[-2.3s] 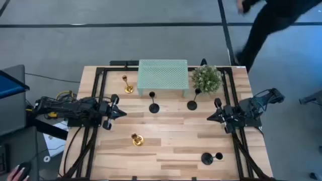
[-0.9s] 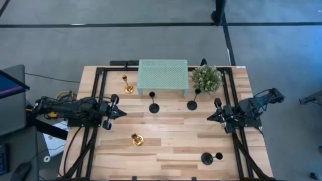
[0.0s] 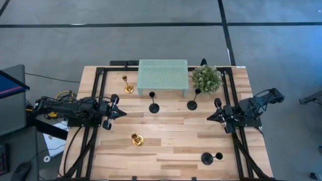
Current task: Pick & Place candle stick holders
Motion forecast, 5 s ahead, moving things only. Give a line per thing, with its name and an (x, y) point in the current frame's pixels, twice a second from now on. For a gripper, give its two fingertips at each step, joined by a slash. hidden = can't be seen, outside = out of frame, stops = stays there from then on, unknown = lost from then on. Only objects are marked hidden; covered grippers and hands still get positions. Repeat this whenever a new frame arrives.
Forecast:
robot's right gripper: (207, 119)/(207, 119) (207, 119)/(207, 119) (207, 120)/(207, 120) (207, 120)/(207, 120) (207, 119)/(207, 119) (207, 117)/(207, 117) (207, 116)/(207, 116) (207, 116)/(207, 116) (207, 116)/(207, 116) (207, 116)/(207, 116) (205, 111)/(205, 111)

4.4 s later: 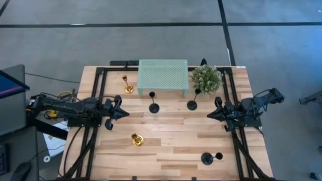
robot's left gripper: (130, 114)/(130, 114) (131, 112)/(131, 112) (137, 108)/(137, 109) (138, 107)/(138, 107) (141, 107)/(141, 109) (144, 103)/(145, 109) (149, 98)/(151, 104) (149, 98)/(151, 104) (151, 98)/(152, 104) (156, 97)/(158, 103) (155, 96)/(157, 100)
robot's right gripper: (207, 116)/(207, 116) (206, 112)/(206, 112) (201, 108)/(201, 108) stops

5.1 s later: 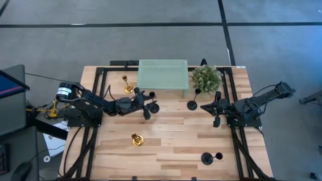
black candlestick holder: (153, 103) (153, 103) (153, 103) (151, 102) (146, 95) (145, 84) (145, 78) (145, 72) stops
robot's left gripper: (155, 97)/(157, 100) (155, 98)/(157, 100) (156, 99)/(156, 99) (151, 98)/(151, 99) (148, 90)/(148, 91) (142, 68)/(143, 68) (144, 61)/(144, 61) (145, 62)/(146, 62) (147, 63)/(147, 63) stops

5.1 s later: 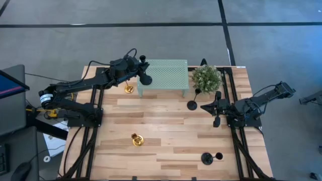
robot's left gripper: (147, 62)/(148, 64) (145, 61)/(149, 65) (141, 60)/(146, 65) (133, 63)/(137, 69) (139, 87)/(139, 89) (140, 92)/(140, 93) (140, 92)/(140, 92) (141, 91)/(141, 91) (142, 99)/(142, 99) stops
robot's right gripper: (200, 107)/(200, 107) (200, 107)/(200, 107) (200, 107)/(200, 107) (200, 107)/(200, 107) (200, 106)/(200, 106) (200, 107)/(200, 107) (200, 107)/(200, 107) (202, 101)/(202, 101) (198, 103)/(198, 103) (197, 102)/(199, 99) (194, 99)/(198, 94)

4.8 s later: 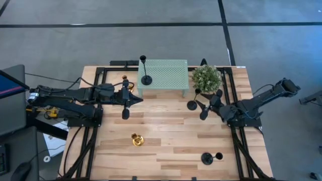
black candlestick holder: (194, 101) (194, 100) (194, 100) (193, 101) (190, 103) (184, 92) (169, 73) (164, 61) (163, 57) stops
robot's right gripper: (195, 100)/(200, 94) (194, 97)/(197, 93) (194, 93)/(196, 91) (195, 94)/(195, 93) (191, 100)/(191, 99) (186, 84)/(186, 83) (168, 62)/(168, 62) (162, 48)/(162, 48) (163, 44)/(163, 44) stops

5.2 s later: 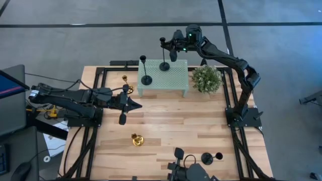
robot's left gripper: (141, 105)/(141, 105) (141, 107)/(141, 107) (141, 107)/(141, 107) (141, 107)/(141, 107) (141, 107)/(141, 107) (141, 107)/(141, 107) (141, 107)/(141, 107) (141, 105)/(141, 105) (132, 97)/(132, 97) (127, 95)/(127, 95) (122, 91)/(122, 91)
robot's right gripper: (161, 46)/(161, 45) (161, 47)/(161, 45) (162, 47)/(164, 42) (178, 52)/(180, 47) (201, 85)/(201, 82) (206, 101)/(206, 100) (208, 109)/(208, 109) (205, 111)/(205, 111) stops

